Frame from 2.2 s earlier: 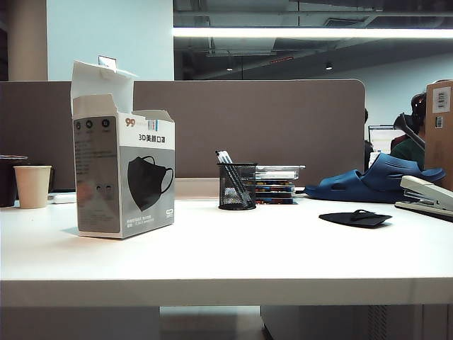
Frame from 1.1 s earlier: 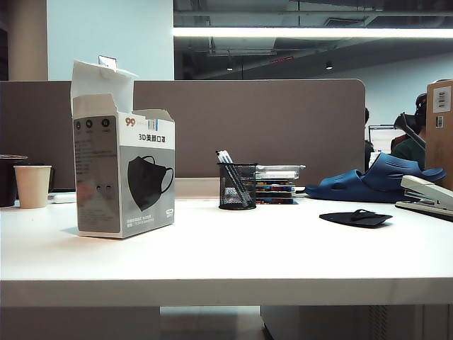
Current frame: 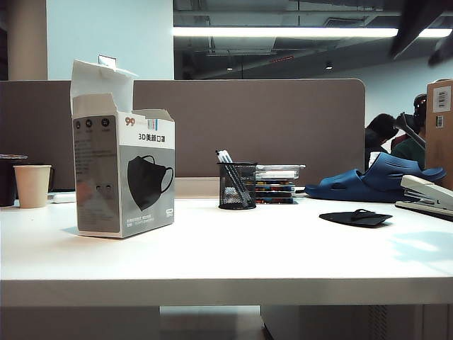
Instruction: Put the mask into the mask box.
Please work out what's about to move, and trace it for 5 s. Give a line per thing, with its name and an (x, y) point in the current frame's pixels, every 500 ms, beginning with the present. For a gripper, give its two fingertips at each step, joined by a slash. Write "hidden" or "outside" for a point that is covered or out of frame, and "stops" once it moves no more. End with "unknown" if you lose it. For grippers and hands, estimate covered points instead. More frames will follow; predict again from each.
black face mask: (355, 218) (355, 218) (355, 218) (355, 218) (350, 215) (337, 197) (280, 118) (224, 70) (182, 45) (154, 55) (129, 78)
robot's left gripper: outside outside outside outside outside outside outside (33, 34)/(61, 33) (57, 70)/(82, 70) (90, 88)/(92, 88) (97, 83)/(99, 83)
robot's right gripper: (390, 59)/(430, 68) (344, 154)/(391, 157) (330, 190)/(373, 189) (333, 220)/(376, 217) (342, 221)/(358, 220) (330, 216)/(331, 216) (272, 117)/(273, 117) (203, 69)/(204, 70) (172, 47)/(173, 48) (143, 54)/(144, 55) (109, 80)/(110, 81)

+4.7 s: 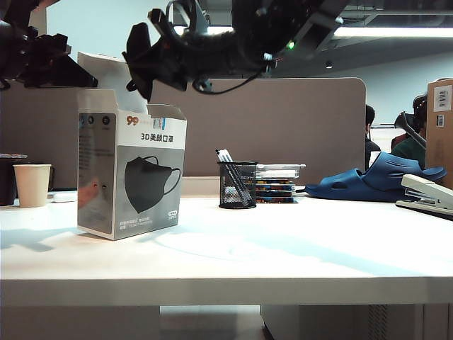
black face mask: (140, 62) (121, 90) (132, 108) (136, 120) (133, 121) (130, 119) (122, 119) stops
gray and white mask box: (129, 157) (127, 155) (130, 152) (118, 153) (110, 153) (105, 152) (99, 156) stops
robot's left gripper: (97, 84)/(98, 84) (96, 80)/(98, 80) (93, 79)/(95, 79) (82, 79)/(84, 79) (81, 79)/(83, 78) (75, 80)/(77, 79) (64, 92)/(96, 81) (61, 56)/(95, 41) outside outside outside
robot's right gripper: (130, 63)/(131, 64) (108, 104)/(109, 105) (100, 94)/(128, 116) (119, 98)/(149, 121) (127, 94)/(158, 117) (146, 98)/(177, 118) (204, 31)/(230, 53) (226, 17)/(252, 38) outside outside outside

